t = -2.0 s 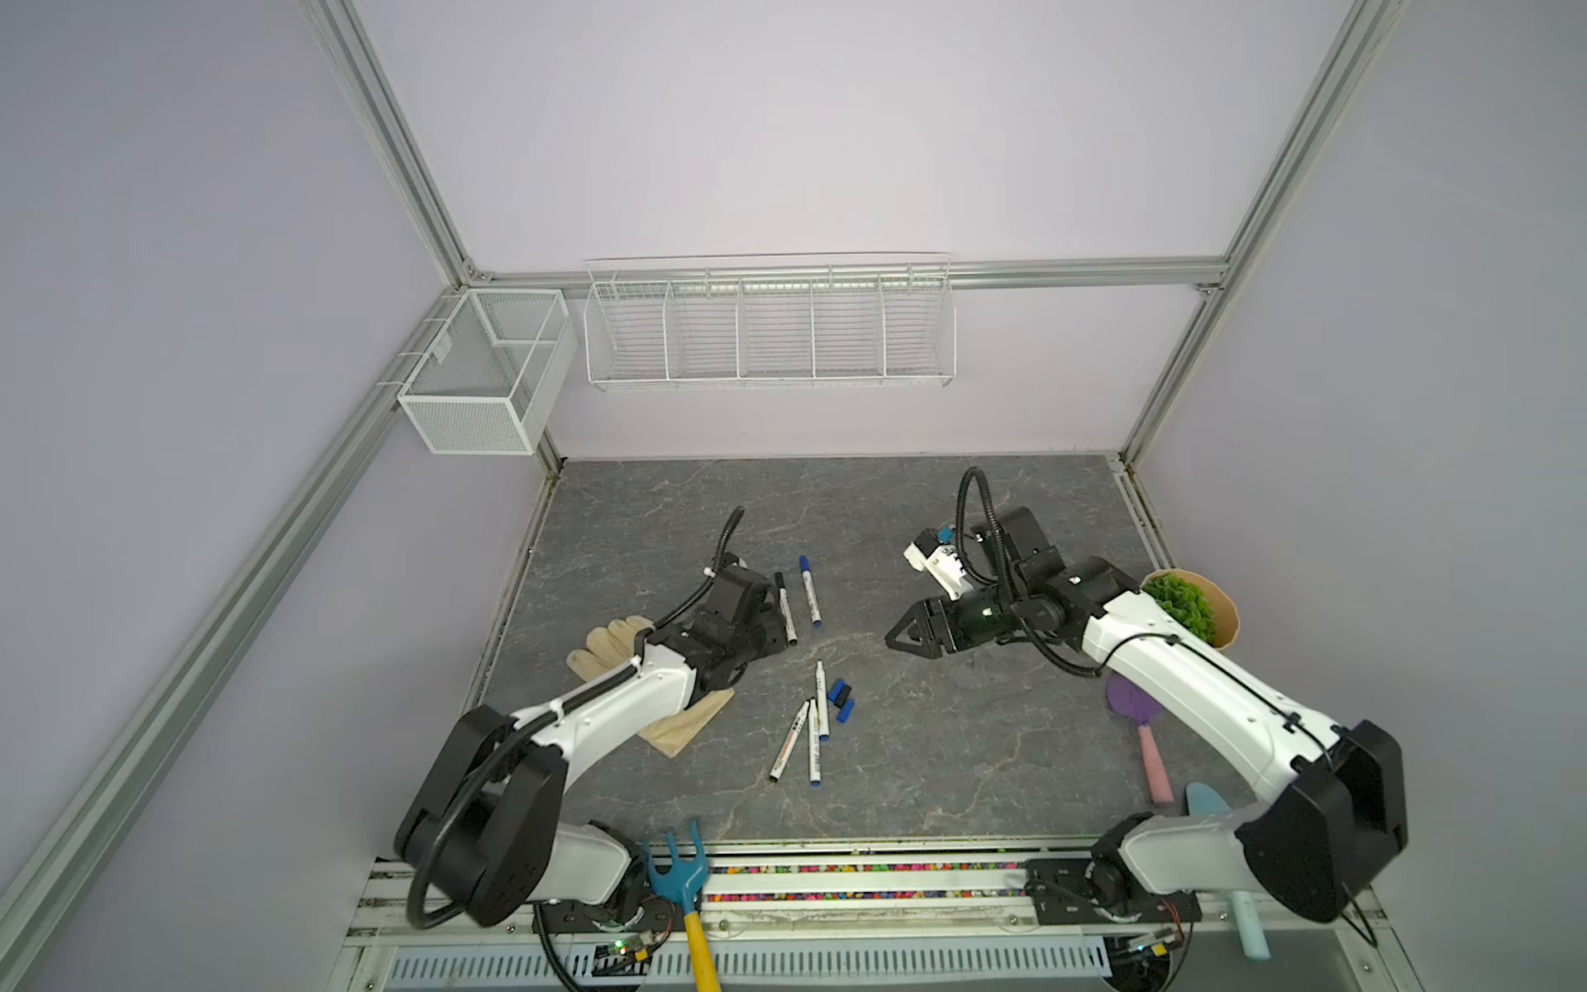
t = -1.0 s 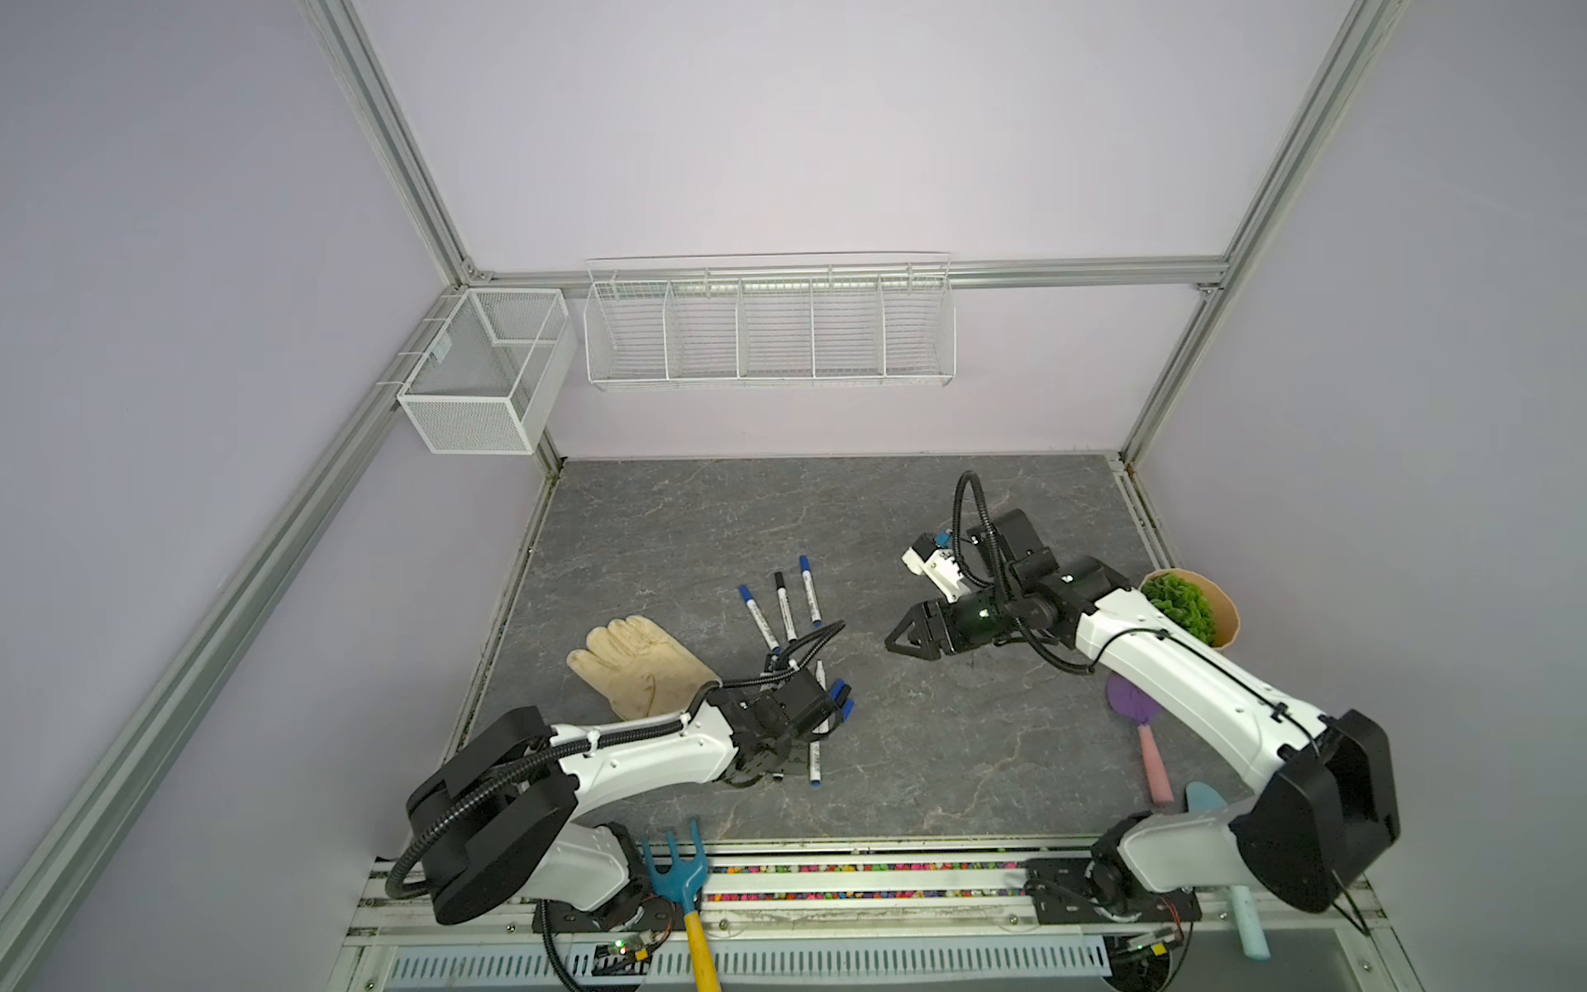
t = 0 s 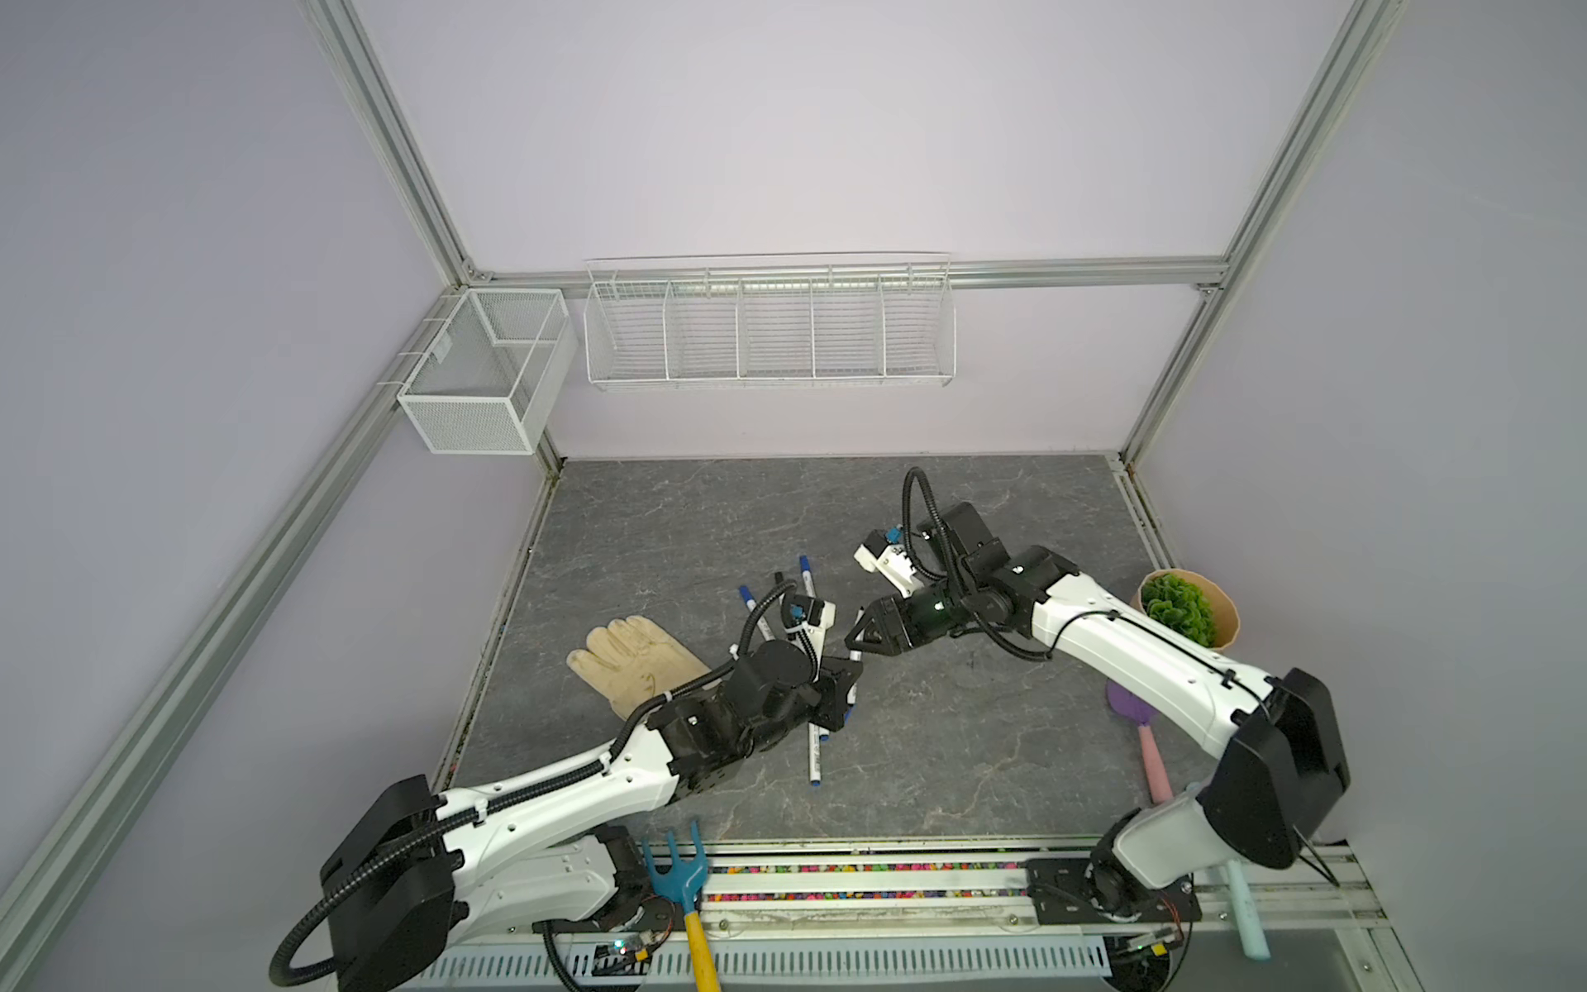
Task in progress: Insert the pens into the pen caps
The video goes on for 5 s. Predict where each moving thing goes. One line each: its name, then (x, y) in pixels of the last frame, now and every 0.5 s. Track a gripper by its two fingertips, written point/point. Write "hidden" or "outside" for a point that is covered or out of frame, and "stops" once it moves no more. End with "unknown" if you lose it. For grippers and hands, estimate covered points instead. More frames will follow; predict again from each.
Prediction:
white marker with black tip: (853, 660) (845, 651) (836, 643) (741, 670) (712, 679) (694, 684) (695, 684) (699, 684) (702, 684) (702, 684) (719, 677)
black pen cap: hidden hidden hidden (836, 689) (836, 689) hidden hidden hidden (878, 699) (908, 712) (920, 714)
left gripper: (846, 667)/(860, 672) (838, 663)/(853, 667) (831, 659)/(846, 662) (741, 684)/(756, 682) (715, 696)/(730, 693) (697, 704)/(712, 699) (698, 704)/(712, 699) (701, 703)/(716, 698) (704, 702)/(719, 697) (704, 702)/(719, 697) (719, 694)/(734, 692)
right gripper: (846, 637)/(850, 647) (844, 638)/(848, 648) (841, 639)/(846, 649) (846, 682)/(860, 689) (829, 694)/(848, 707) (823, 692)/(840, 706) (837, 694)/(849, 702) (854, 694)/(866, 700) (870, 697)/(883, 702) (900, 709)/(913, 709) (910, 709)/(923, 709)

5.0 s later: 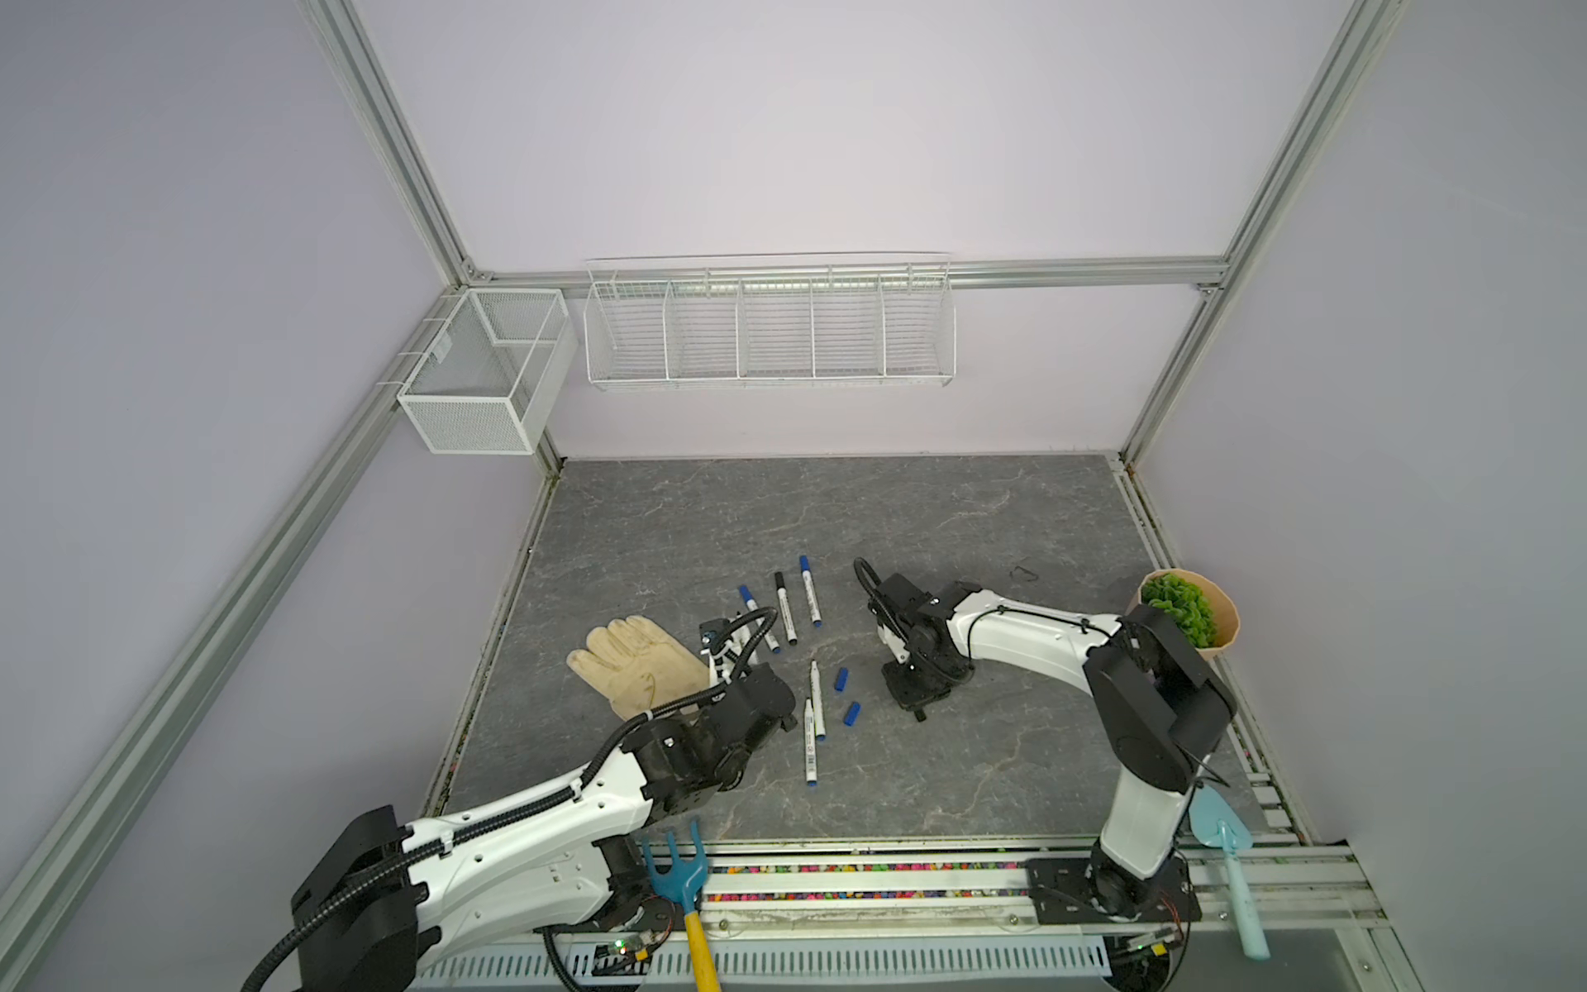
white marker with black tip: (719, 677) (792, 674) (852, 680) (858, 678) stops
black pen cap: (920, 714) (895, 647) (871, 595) (867, 604) (870, 622) stops
left gripper: (719, 694)/(734, 692) (788, 691)/(802, 692) (843, 694)/(858, 699) (850, 693)/(865, 698) stops
right gripper: (910, 709)/(923, 709) (888, 635)/(896, 641) (866, 578)/(871, 588) (861, 587)/(866, 596) (863, 605)/(868, 615) stops

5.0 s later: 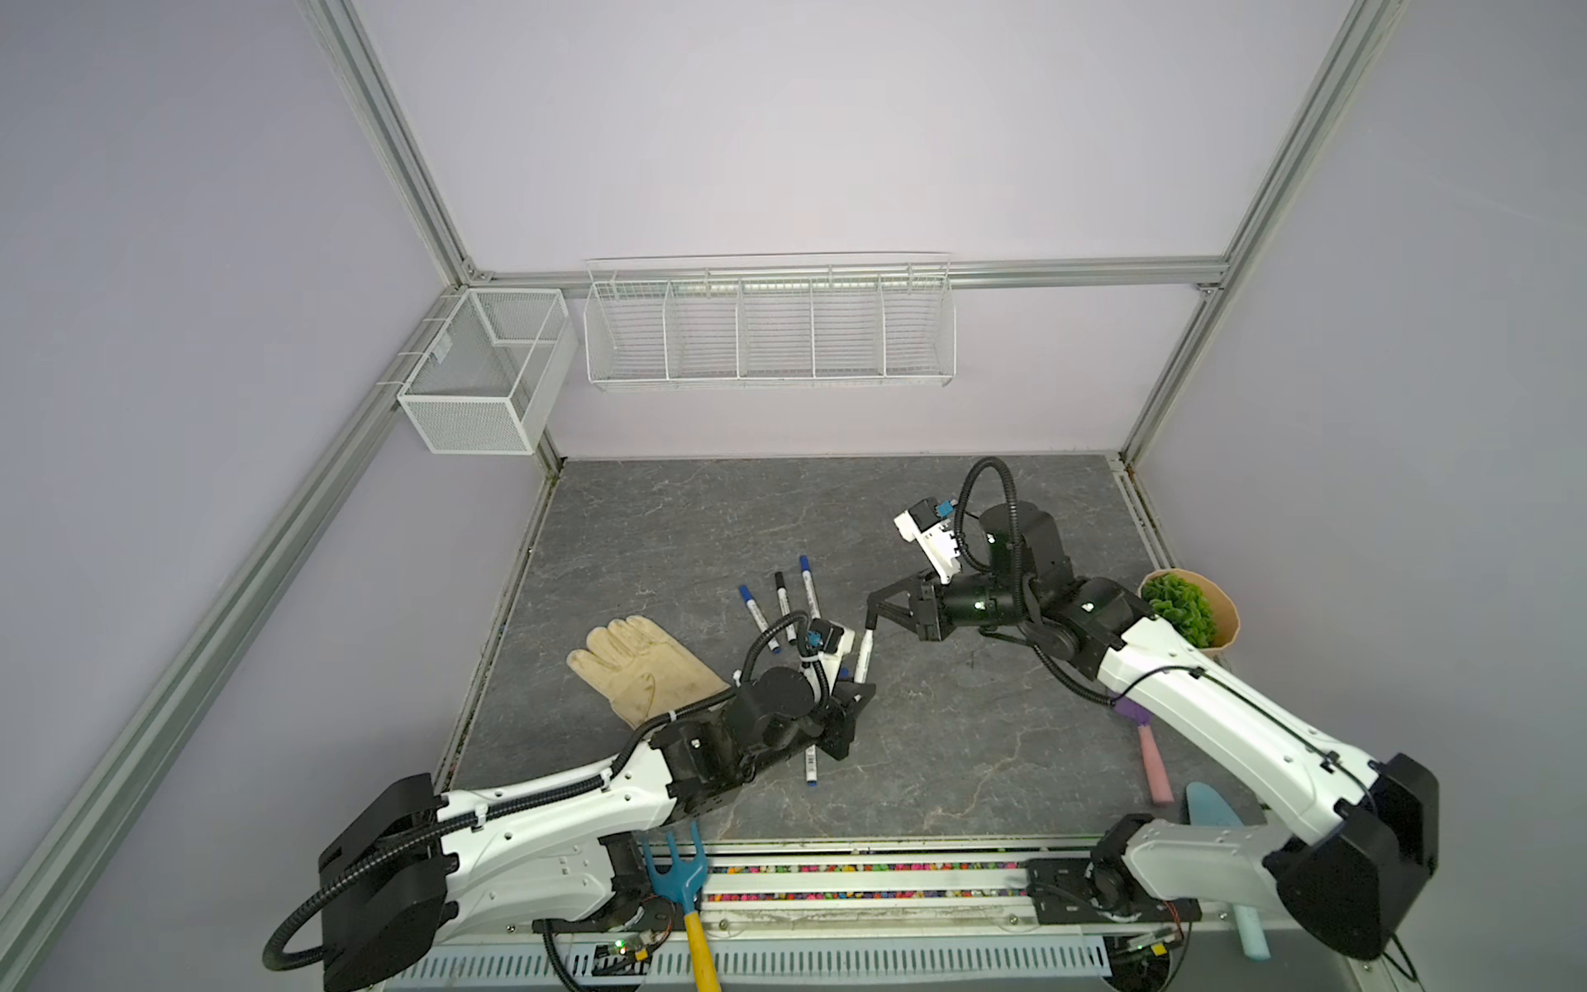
white marker with black tip: (860, 670) (860, 672) (859, 671) (853, 681) (842, 679) (841, 673) (840, 642) (739, 617) hidden hidden hidden
black pen cap: (870, 620) (870, 622) (870, 630) (869, 642) (856, 640) (859, 633) (849, 600) (728, 579) hidden hidden hidden
left gripper: (853, 684)/(868, 689) (853, 687)/(868, 692) (851, 684)/(866, 689) (844, 691)/(859, 698) (833, 685)/(848, 693) (832, 676)/(847, 683) (830, 647)/(845, 651) (733, 624)/(748, 621) (734, 626)/(749, 619) (757, 627)/(770, 620) (760, 631)/(778, 621)
right gripper: (868, 598)/(870, 610) (868, 600)/(870, 613) (868, 608)/(870, 620) (866, 622)/(870, 634) (852, 621)/(857, 632) (858, 616)/(863, 627) (863, 619)/(868, 633) (886, 628)/(891, 639) (896, 636)/(901, 646) stops

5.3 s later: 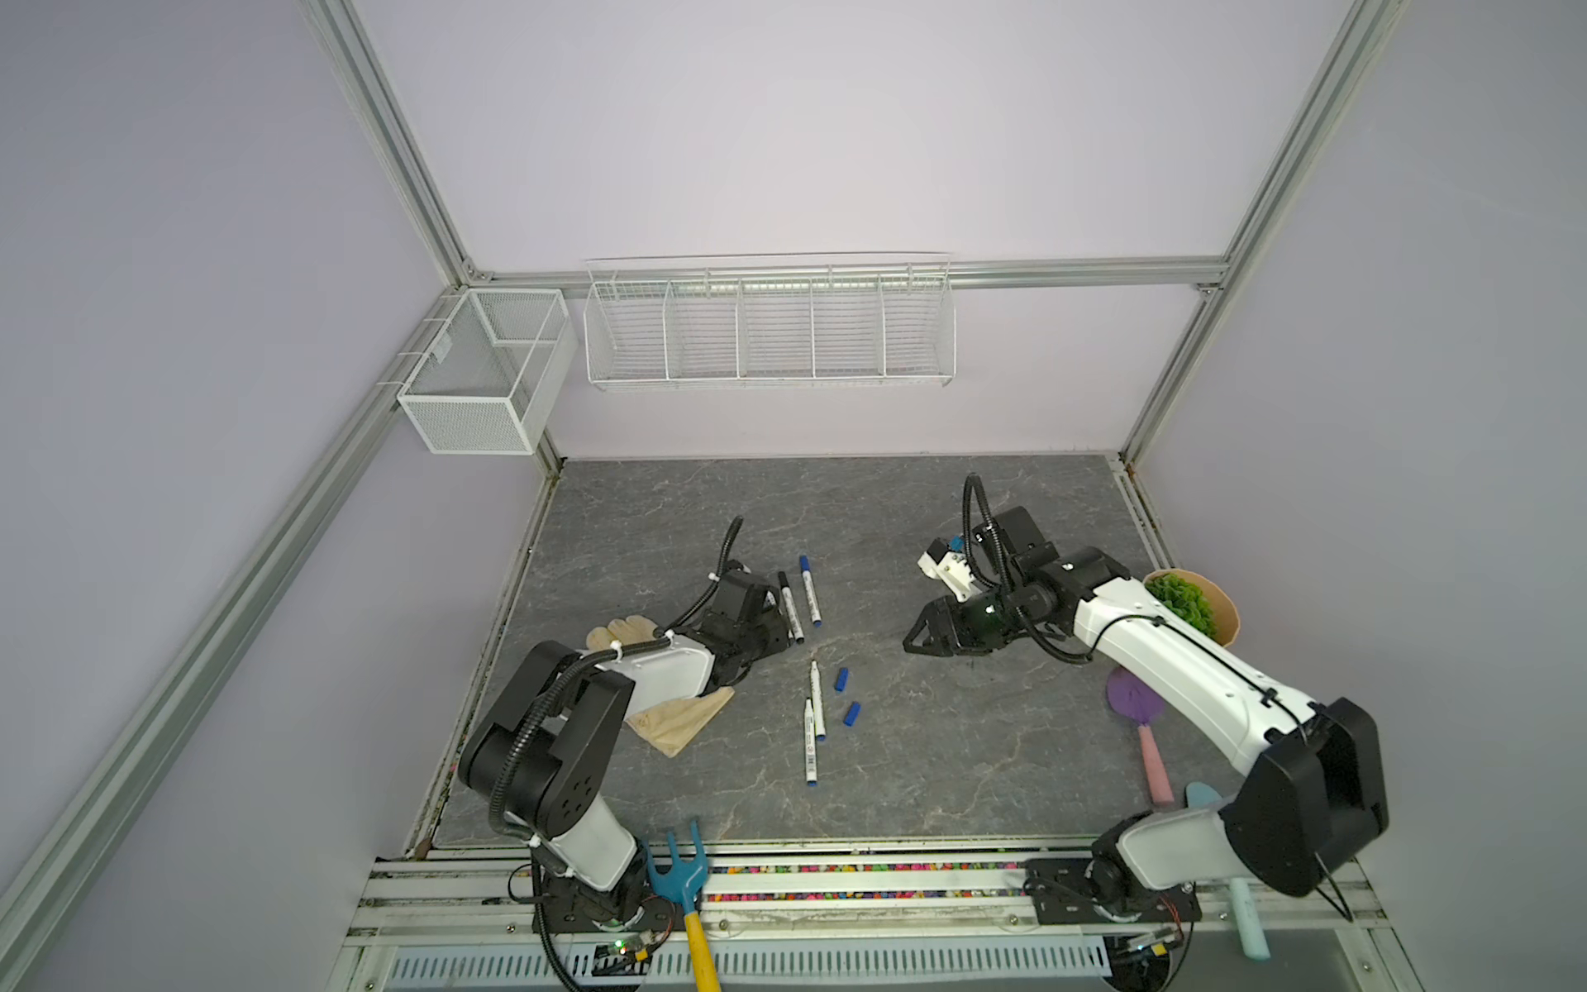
white marker with blue tip: (808, 742) (808, 742) hidden hidden hidden (806, 722) (817, 712) (829, 700) (836, 689) (838, 678) (820, 663)
left gripper: (759, 635)/(781, 622) (778, 676)/(802, 673) (798, 723)/(823, 726) (808, 746)/(831, 749) (803, 746)/(816, 749) (799, 736)/(814, 738) (808, 720)/(823, 723) (820, 703)/(835, 708) (827, 691)/(842, 696) (830, 683)/(845, 688) (813, 673)/(828, 674)
right gripper: (903, 642)/(908, 652) (903, 642)/(908, 652) (903, 642)/(908, 652) (903, 642)/(908, 652) (903, 645)/(908, 655) (898, 647)/(903, 657) (873, 647)/(878, 657) (846, 647)/(851, 657) (831, 648)/(836, 658) (833, 650)/(838, 659) (839, 659)/(845, 669)

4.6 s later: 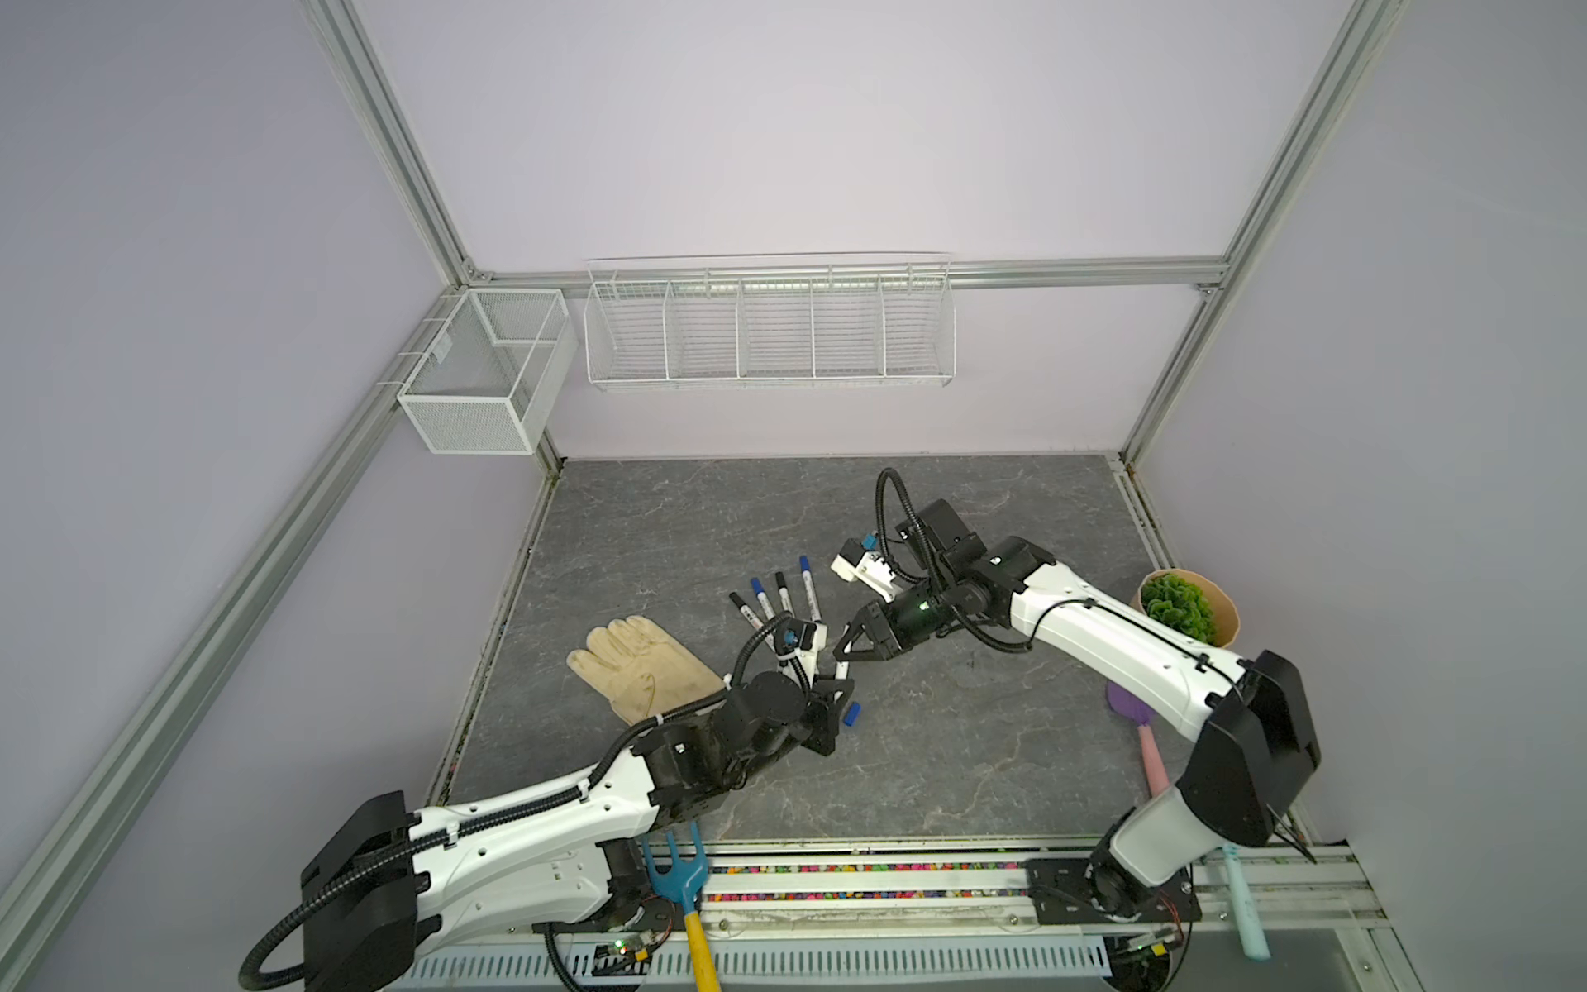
white marker with blue tip: (838, 677) (817, 661) (741, 692) (737, 694) (730, 694) (729, 694) (733, 694) (734, 694) (741, 692) (819, 680) (866, 671)
blue pen cap: hidden (841, 680) (841, 680) (841, 680) hidden hidden hidden hidden hidden hidden (878, 611)
left gripper: (831, 682)/(846, 687) (810, 672)/(825, 672) (739, 702)/(754, 700) (734, 704)/(749, 702) (728, 704)/(743, 702) (727, 704)/(741, 702) (730, 704)/(745, 702) (731, 704)/(746, 702) (737, 702)/(751, 699) (811, 688)/(827, 690) (857, 679)/(873, 683)
right gripper: (833, 650)/(838, 660) (839, 660)/(846, 670) (845, 673)/(857, 680) (833, 680)/(848, 684) (829, 682)/(844, 687) (830, 680)/(845, 683) (833, 680)/(846, 682) (833, 675)/(846, 677) (853, 670)/(865, 672) (864, 620)/(872, 629) (870, 594)/(875, 606)

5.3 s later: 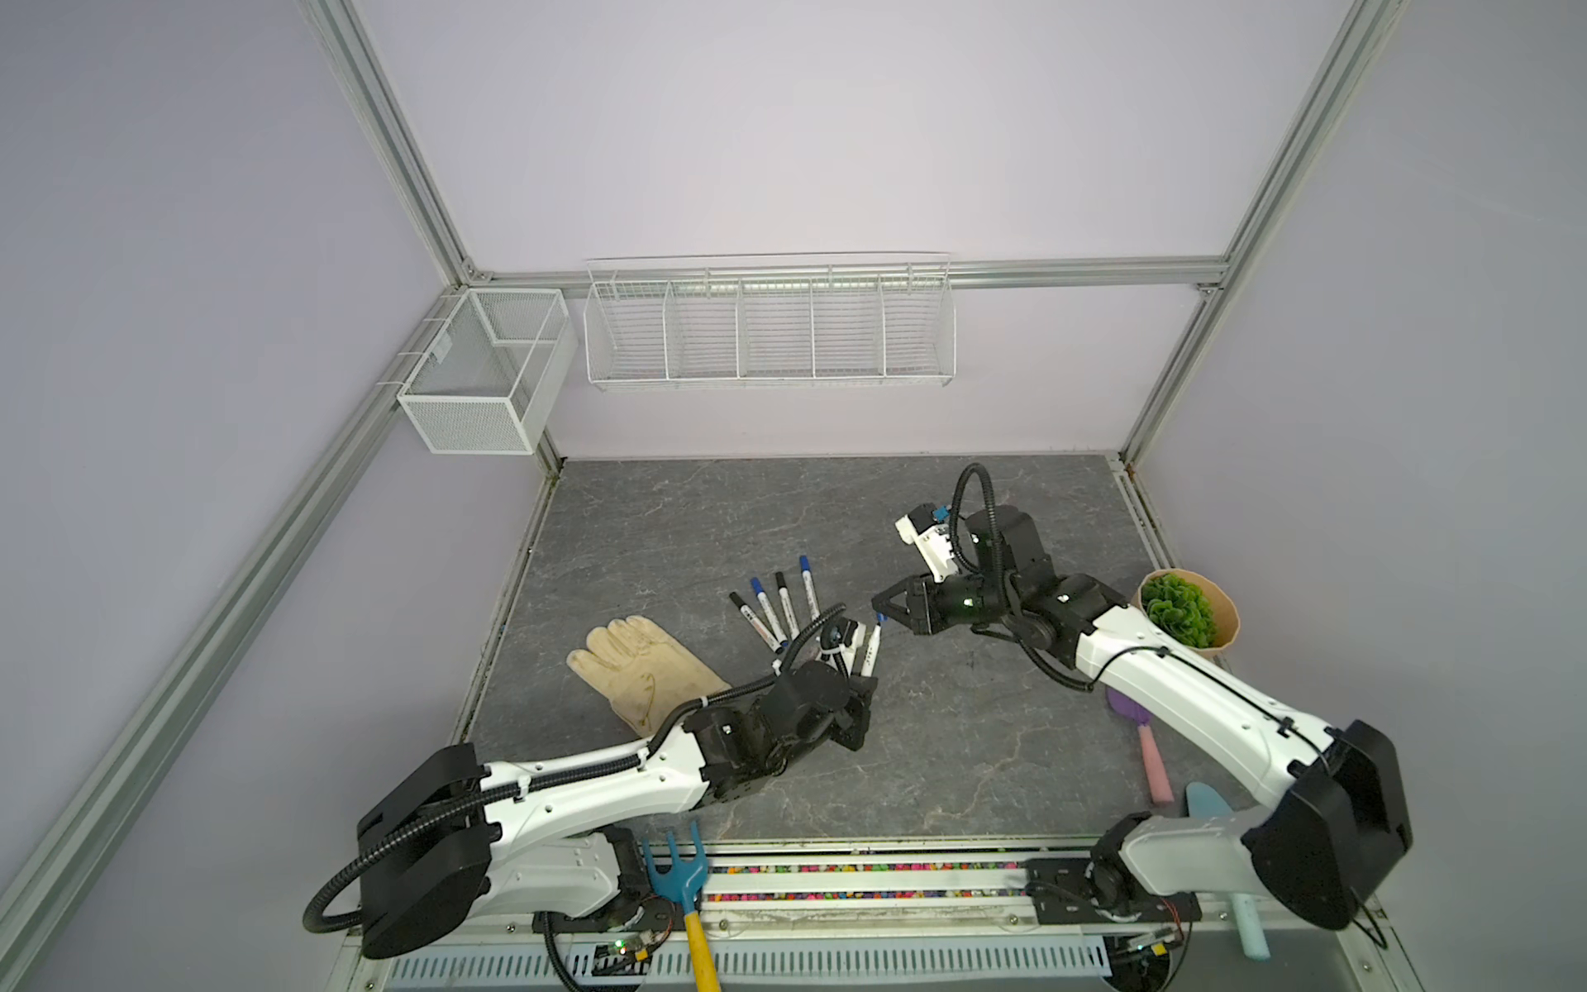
right gripper: (870, 600)/(875, 610) (870, 605)/(875, 615) (872, 606)/(880, 616) (878, 607)/(885, 618) (883, 608)/(890, 620) (886, 611)/(894, 625) (889, 629)/(895, 643) (887, 634)/(892, 646) (880, 595)/(885, 605) (880, 606)/(885, 618) (858, 625)/(865, 635)

